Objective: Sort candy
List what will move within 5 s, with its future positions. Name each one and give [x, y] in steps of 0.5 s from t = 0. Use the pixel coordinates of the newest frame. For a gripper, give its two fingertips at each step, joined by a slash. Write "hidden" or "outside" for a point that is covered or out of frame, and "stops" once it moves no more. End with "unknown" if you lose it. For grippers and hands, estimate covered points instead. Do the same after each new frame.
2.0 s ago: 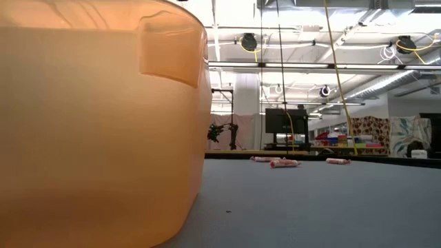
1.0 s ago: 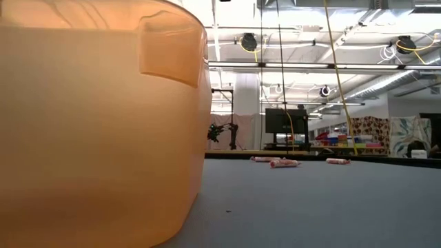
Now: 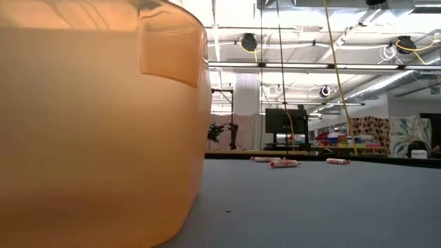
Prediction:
pink wrapped candy roll: [338, 161] [338, 161] [338, 161] [338, 161] [338, 161] [338, 161] [338, 161] [337, 161] [333, 146] [324, 109] [320, 64]
robot's left gripper: outside outside [67, 95]/[43, 87] [90, 78]/[29, 48] outside outside outside outside outside outside outside
robot's right gripper: outside outside outside outside [283, 20]/[294, 30] [320, 108]/[332, 108] [327, 139]/[340, 135] [328, 164]/[341, 161] [333, 164]/[335, 164] [324, 131]/[325, 132] [314, 68]/[314, 70]

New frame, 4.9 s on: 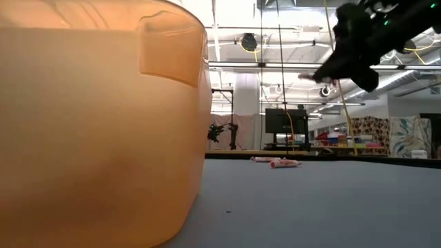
pink wrapped candy roll: [318, 79] [327, 22] hidden hidden hidden hidden hidden hidden hidden [200, 33] [205, 70]
robot's right gripper: [314, 80]/[315, 82] [329, 7]/[328, 10] outside outside outside outside outside outside outside [163, 20]/[164, 27] [165, 44]/[172, 65]

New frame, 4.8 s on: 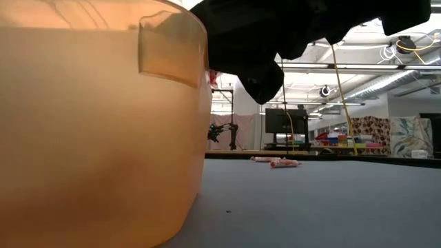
pink wrapped candy roll: [285, 164] [285, 164] [285, 164] [285, 164] [285, 164] [285, 164] [296, 136] [325, 6] hidden hidden hidden
robot's right gripper: [166, 45]/[170, 57] [180, 23]/[188, 55] [271, 87]/[278, 87] [281, 148]/[280, 144] [289, 163]/[283, 159] [295, 168]/[292, 167] [303, 145]/[302, 146] outside/[316, 2] outside outside outside

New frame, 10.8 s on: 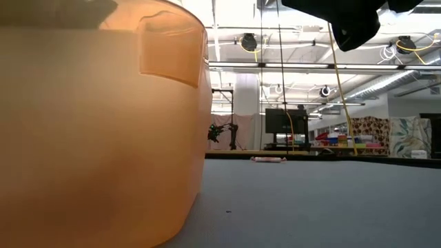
pink wrapped candy roll: [268, 159] [268, 159] [268, 159] [268, 159] [268, 159] [268, 159] [268, 159] [268, 159] [270, 160] [285, 160] [288, 161]
robot's left gripper: [75, 42]/[54, 32] [70, 93]/[48, 88] [84, 96]/[33, 85] outside outside [191, 9]/[193, 2] [196, 1]/outside outside outside outside outside
robot's right gripper: outside/[283, 0] outside/[283, 2] outside/[283, 8] [251, 60]/[260, 64] [262, 122]/[267, 121] [265, 138]/[267, 136] [267, 160]/[270, 157] [271, 161]/[274, 160] [275, 163]/[276, 163] [294, 154]/[294, 154] [281, 150]/[286, 149]

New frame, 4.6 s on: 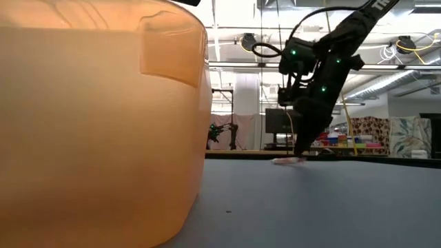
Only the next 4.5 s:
pink wrapped candy roll: [288, 161] [287, 162] [287, 162] [289, 102] [355, 38] hidden hidden hidden hidden [360, 1]
robot's right gripper: [295, 154]/[296, 154] [279, 154]/[285, 152] [282, 167]/[284, 165] [277, 114]/[277, 115] [334, 22]/[332, 25] outside outside outside outside outside

